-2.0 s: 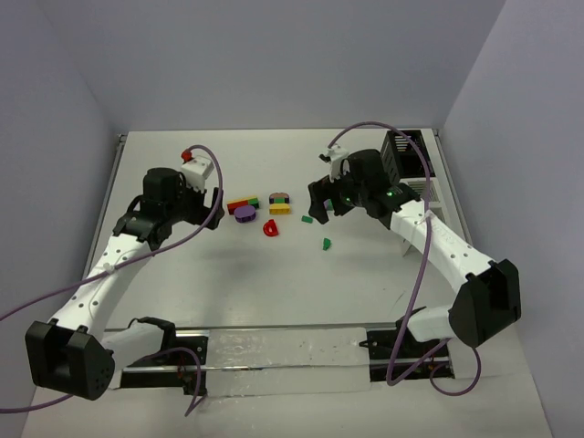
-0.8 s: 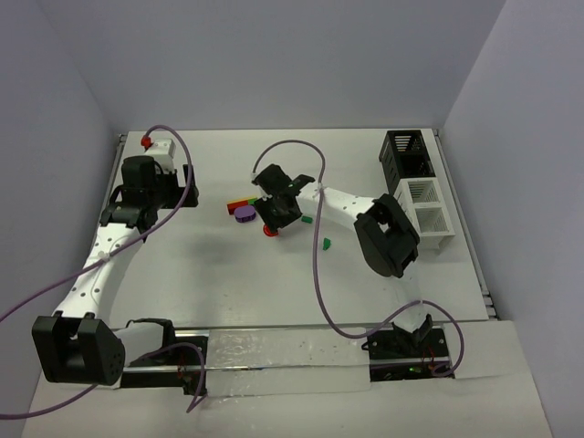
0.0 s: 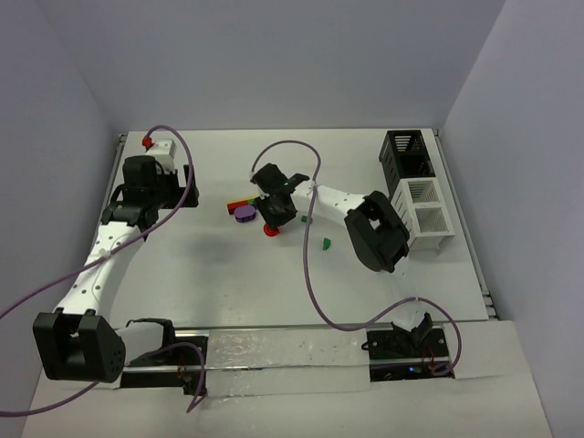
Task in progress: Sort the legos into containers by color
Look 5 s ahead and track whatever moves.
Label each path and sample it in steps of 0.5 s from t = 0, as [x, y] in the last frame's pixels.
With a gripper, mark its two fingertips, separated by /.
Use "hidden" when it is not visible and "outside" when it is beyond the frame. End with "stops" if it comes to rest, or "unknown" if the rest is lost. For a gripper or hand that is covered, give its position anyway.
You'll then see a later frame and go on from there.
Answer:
red arch-shaped lego: [272, 228] [274, 227] [349, 153] hidden hidden hidden hidden hidden hidden hidden hidden
robot's left gripper: [166, 192]/[197, 193] [166, 193]/[198, 193] [169, 188]/[200, 189] [173, 188]/[204, 190] [174, 187]/[205, 188] [175, 186]/[205, 187] [185, 184]/[213, 190] [216, 193]/[229, 213] [226, 192]/[230, 213] [230, 194]/[233, 215] [235, 202]/[236, 214]
robot's right gripper: [273, 229]/[282, 223] [275, 227]/[279, 225] [326, 156]/[331, 155] [409, 123]/[414, 123] [414, 130]/[418, 129] [405, 139]/[420, 138] [396, 138]/[417, 137] [370, 133]/[397, 130] [337, 166]/[360, 161] [335, 169]/[357, 164] [330, 175]/[351, 171]

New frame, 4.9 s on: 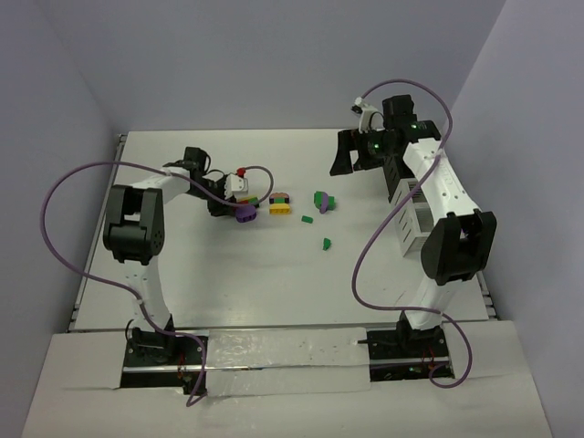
purple oval lego: [245, 214] [249, 213] [259, 185] [266, 183] [272, 188] [275, 194] [279, 201] [283, 212] [280, 220] [281, 226] [293, 227]
red rectangular lego brick: [239, 206] [243, 205] [249, 179] [255, 177] [261, 181] [263, 193] [266, 204] [269, 217] [266, 225] [267, 232] [267, 233]
green square lego brick: [254, 203] [257, 201] [260, 169] [266, 166] [272, 169] [272, 177] [272, 185] [273, 195] [268, 204] [267, 210] [267, 212]
long yellow lego plate: [243, 201] [245, 200] [249, 172] [255, 170] [261, 174] [262, 185] [263, 196] [264, 207] [261, 216] [259, 223] [260, 224]
robot's left gripper: [235, 201]/[235, 215] [234, 206]/[237, 215] [236, 178]/[244, 184] [247, 183]/[256, 188] [253, 187]/[262, 193] [246, 185]/[265, 197] [239, 185]/[255, 201] [254, 196]/[258, 211] [264, 203]/[265, 218] [266, 214]/[266, 219] [265, 215]/[265, 221]
robot's right gripper: [331, 173]/[352, 169] [321, 188]/[341, 189] [290, 185]/[306, 188] [272, 184]/[286, 188] [273, 187]/[280, 190] [274, 185]/[279, 188] [283, 203]/[287, 202] [283, 215]/[285, 211] [279, 224]/[279, 220] [282, 224]/[283, 218] [294, 226]/[296, 220]

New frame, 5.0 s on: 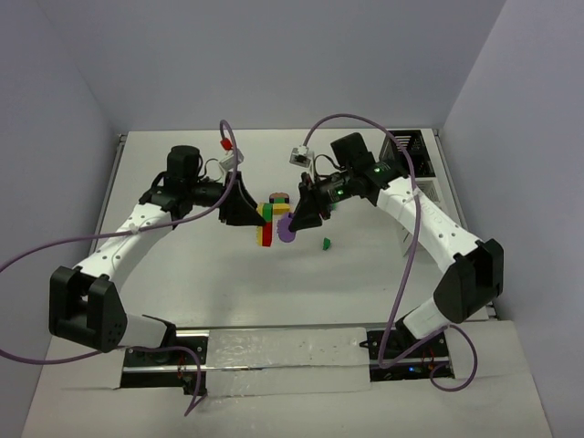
purple oval lego: [287, 228] [379, 206] [423, 208] [430, 214] [427, 228] [426, 229] hidden hidden hidden hidden hidden
red rectangular lego brick: [267, 234] [264, 221] [265, 208] [266, 204] [266, 203] [272, 213] [274, 216] stops
green square lego brick: [267, 213] [264, 200] [263, 188] [263, 183] [263, 183] [269, 192] stops
long yellow lego plate: [260, 224] [257, 211] [258, 200] [258, 196] [258, 194] [264, 204] [266, 207] stops
robot's left gripper: [266, 216]/[266, 221] [260, 207]/[262, 213] [259, 188]/[263, 194] [259, 187]/[264, 192] [259, 187]/[264, 192] [269, 196]/[271, 201] stops
robot's right gripper: [289, 227]/[291, 221] [361, 204]/[367, 199] [428, 210]/[438, 209] [431, 215]/[441, 214] [423, 211]/[448, 209] [337, 198]/[352, 184] [291, 209]/[299, 197] [275, 216]/[282, 204] [271, 212]/[275, 205] [270, 212]/[272, 207] [272, 215]/[274, 210]

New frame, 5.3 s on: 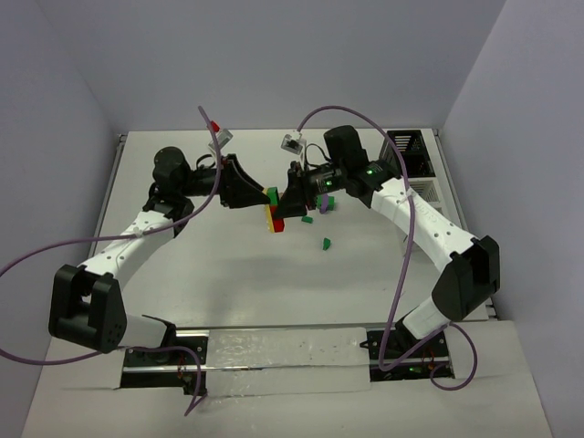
red rectangular lego brick: [277, 218] [278, 219] [301, 210] [359, 162] [400, 129] [408, 132] [409, 137] [410, 151] hidden hidden [410, 151]
green square lego brick: [273, 196] [274, 197] [271, 198] [264, 181] [261, 167] [261, 166] [261, 166] [266, 172] [275, 193] [278, 202] [280, 202]
long yellow lego plate: [269, 210] [270, 211] [268, 212] [261, 194] [258, 179] [258, 179] [259, 178] [263, 183] [271, 205] [274, 214] [275, 214]
robot's left gripper: [270, 194]/[270, 198] [270, 195]/[270, 199] [266, 198]/[266, 202] [260, 181]/[263, 185] [254, 167]/[260, 170] [255, 166]/[261, 169] [256, 166]/[261, 169] [262, 172]/[267, 175] [276, 195]/[277, 200] [276, 199]/[276, 205] [277, 200]/[277, 206]
robot's right gripper: [272, 215]/[274, 210] [274, 216]/[276, 211] [294, 214]/[297, 209] [368, 148]/[376, 146] [400, 129]/[410, 129] [405, 127]/[414, 127] [402, 131]/[418, 131] [386, 126]/[409, 125] [293, 177]/[304, 164] [281, 199]/[288, 185] [279, 206]/[284, 195]

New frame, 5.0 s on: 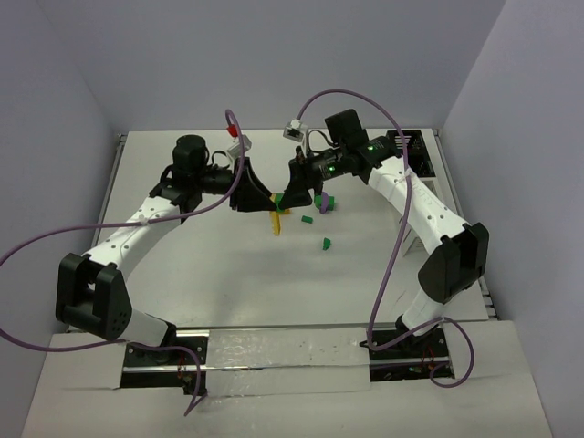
green square lego brick: [280, 202] [280, 202] [279, 204] [281, 204] [330, 188] [411, 192] [424, 189] [423, 194] [419, 201] hidden hidden
long yellow lego plate: [275, 214] [275, 215] [274, 216] [274, 217] [272, 215] [273, 202] [274, 197] [274, 189] [273, 183] [272, 177] [273, 173]
robot's left gripper: [277, 200]/[277, 206] [278, 201]/[278, 206] [278, 205]/[277, 215] [278, 208]/[277, 215] [276, 210]/[276, 216] [275, 192]/[278, 198] [274, 187]/[278, 192] [276, 183]/[280, 187] [274, 172]/[277, 173] [269, 169]/[269, 164] [272, 169]/[271, 162]
robot's right gripper: [279, 206]/[284, 195] [278, 207]/[280, 201] [277, 208]/[279, 202] [278, 206]/[280, 201] [320, 187]/[323, 183] [409, 194]/[418, 193] [423, 184]/[434, 183] [414, 185]/[439, 185] [338, 170]/[358, 158] [290, 194]/[305, 178] [284, 195]/[300, 178]

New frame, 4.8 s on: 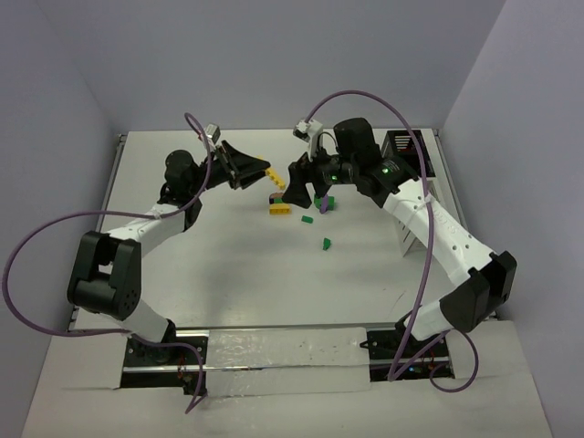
long yellow lego plate: [271, 173] [275, 172] [282, 170] [313, 167] [390, 167] [428, 168] [426, 160] [422, 161] [421, 159] [418, 155] [417, 155]
robot's left gripper: [270, 169]/[269, 163] [279, 171]/[278, 164] [284, 171]/[282, 163] [282, 177]/[278, 156] [251, 153]/[267, 147] [245, 161]/[265, 163] [245, 162]/[265, 164] [246, 164]/[265, 167] [242, 162]/[263, 168] [238, 159]/[259, 173] [236, 166]/[256, 183]
robot's right gripper: [282, 198]/[297, 180] [287, 191]/[305, 174] [291, 185]/[305, 173] [304, 173]/[305, 172] [399, 176]/[402, 175] [434, 177]/[436, 176] [434, 167]/[436, 166] [430, 168]/[432, 166] [429, 167]/[431, 165] [425, 161]/[427, 159] [425, 164]/[427, 162]

